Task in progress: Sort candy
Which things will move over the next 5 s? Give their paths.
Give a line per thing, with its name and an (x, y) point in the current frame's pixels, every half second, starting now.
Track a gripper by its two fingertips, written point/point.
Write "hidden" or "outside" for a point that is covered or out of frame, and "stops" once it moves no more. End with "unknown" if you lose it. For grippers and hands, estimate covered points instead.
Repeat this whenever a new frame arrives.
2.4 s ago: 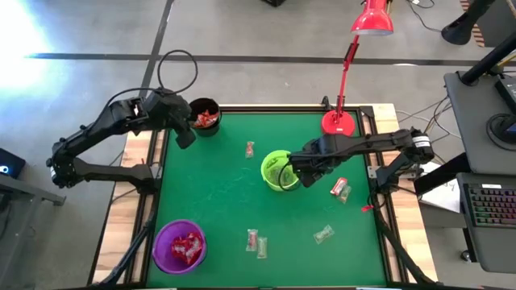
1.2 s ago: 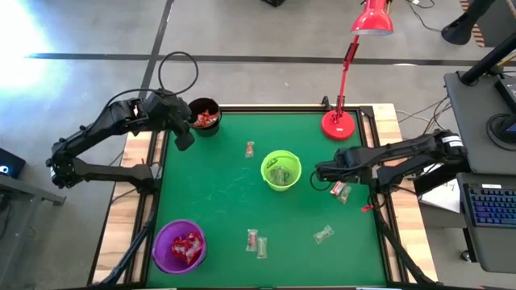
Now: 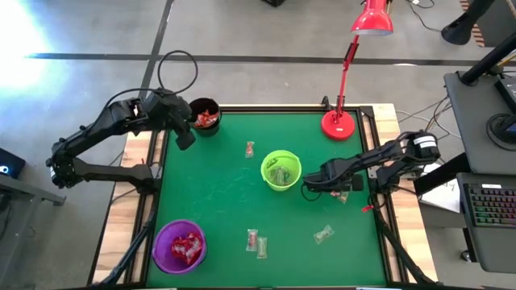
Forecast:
red wrapped candy: (337, 188) (335, 188) hidden (292, 147) (264, 145) (249, 146) (247, 145) (245, 145) (244, 144) (244, 143) (243, 128)
robot's left gripper: (192, 118)/(195, 123) (192, 118)/(195, 123) (196, 116)/(199, 121) (215, 132)/(216, 137) (228, 148)/(226, 153) (228, 153)/(223, 158) (239, 141)/(233, 148) (245, 139)/(240, 146) (248, 141)/(244, 145) (246, 143)/(245, 144) (244, 129)/(243, 129)
robot's right gripper: (333, 188)/(340, 188) (333, 187)/(333, 187) (315, 170)/(316, 169) (289, 151)/(289, 151) (259, 151)/(260, 150) (248, 151)/(249, 151) (242, 152)/(243, 152) (242, 149)/(242, 148) (243, 149)/(243, 148) (242, 149)/(244, 145) (247, 138)/(253, 130)

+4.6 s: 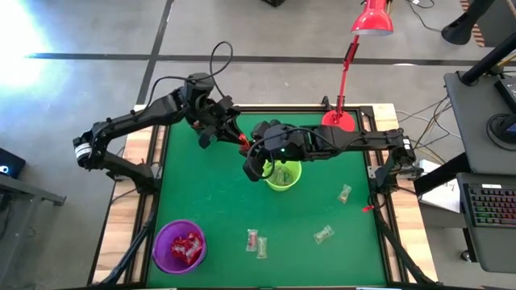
red wrapped candy: (244, 143) (242, 121) (221, 100) (212, 106) (205, 115) stops
robot's left gripper: (246, 142)/(245, 143) (242, 120)/(242, 121) (223, 95)/(224, 96) (202, 102)/(203, 103) (199, 105)/(200, 106) (197, 104)/(202, 107) (195, 101)/(199, 105) stops
robot's right gripper: (241, 149)/(245, 144) (252, 130)/(258, 123) (268, 92)/(274, 85) (279, 75)/(286, 69) (285, 69)/(291, 62) (286, 70)/(292, 63) (299, 92)/(305, 86) (297, 126)/(304, 121) (294, 164)/(302, 160) (299, 196)/(307, 192) (292, 197)/(300, 193)

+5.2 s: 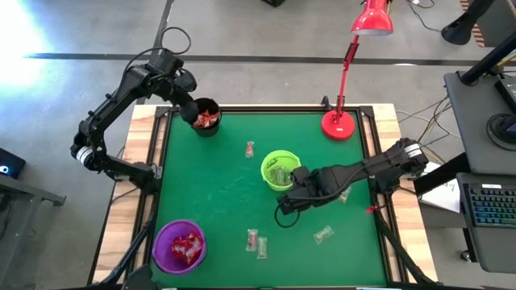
robot's right gripper: (295, 199)/(303, 195) (314, 213)/(323, 213) (317, 219)/(326, 217) (323, 224)/(325, 215) (325, 228)/(325, 220) (330, 233)/(328, 223) (324, 238)/(321, 228) (328, 239)/(326, 230) (324, 238)/(324, 238) (305, 214)/(305, 213) (281, 179)/(281, 179)

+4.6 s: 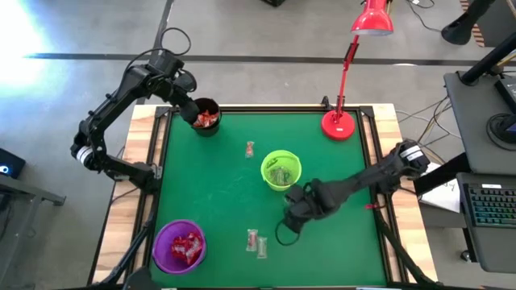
robot's left gripper: (192, 103)/(196, 108) (194, 104)/(197, 109) (192, 107)/(195, 111) (192, 107)/(195, 111) (192, 107)/(195, 111) (192, 107)/(195, 111) (196, 102)/(200, 106) (202, 107)/(206, 110) (218, 103)/(224, 106) (230, 113)/(236, 116) (238, 132)/(244, 136)
robot's right gripper: (298, 206)/(298, 206) (280, 174)/(281, 174) (282, 165)/(282, 164) (284, 163)/(284, 163) (287, 159)/(287, 159) (287, 161)/(289, 156) (291, 137)/(294, 130) (293, 121)/(297, 115) (295, 115)/(298, 110) (298, 115)/(303, 109) (313, 117)/(319, 113)

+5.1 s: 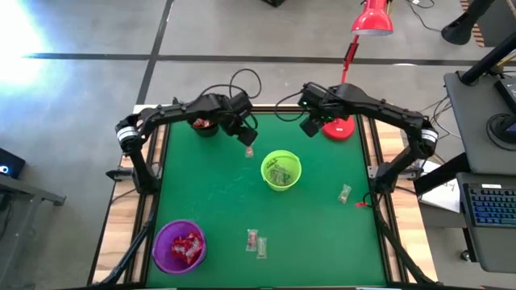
orange candy in clear wrapper: (250, 149) (250, 149) (250, 149) hidden hidden hidden hidden (277, 166) (278, 168) stops
robot's left gripper: (239, 134)/(246, 138) (245, 145)/(251, 149) (250, 151)/(257, 154) (249, 151)/(250, 151) (241, 148)/(241, 148) (253, 150)/(253, 150) (267, 159)/(267, 159) (272, 169)/(272, 169) (278, 164)/(279, 169) (262, 152)/(262, 158) (245, 154)/(246, 161)
robot's right gripper: (317, 118)/(322, 113) (325, 121)/(331, 116) (327, 123)/(332, 118) (330, 123)/(335, 117) (330, 122)/(335, 117) (330, 122)/(334, 117) (330, 122)/(334, 117) (330, 122)/(334, 117) (333, 123)/(337, 118) (334, 138)/(338, 134) (333, 144)/(338, 139)

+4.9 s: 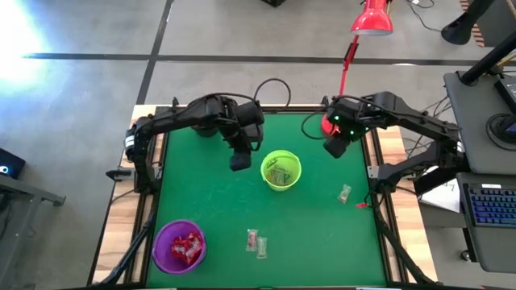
pink candy in clear wrapper: (252, 240) (252, 240) (252, 240) (252, 240) (252, 240) (252, 240) (252, 240) (253, 243) (252, 243) (249, 241) (252, 223)
robot's left gripper: (249, 152)/(250, 158) (236, 173)/(235, 180) (236, 190)/(237, 197) (238, 216)/(243, 222) (251, 234)/(257, 239) (249, 238)/(256, 242) (245, 236)/(252, 241) (246, 239)/(252, 245) (253, 246)/(253, 247) (251, 243)/(251, 243) (252, 225)/(252, 225)
robot's right gripper: (335, 142)/(339, 137) (331, 157)/(335, 153) (332, 171)/(336, 166) (335, 179)/(337, 173) (338, 184)/(339, 177) (339, 186)/(340, 179) (341, 192)/(342, 185) stops

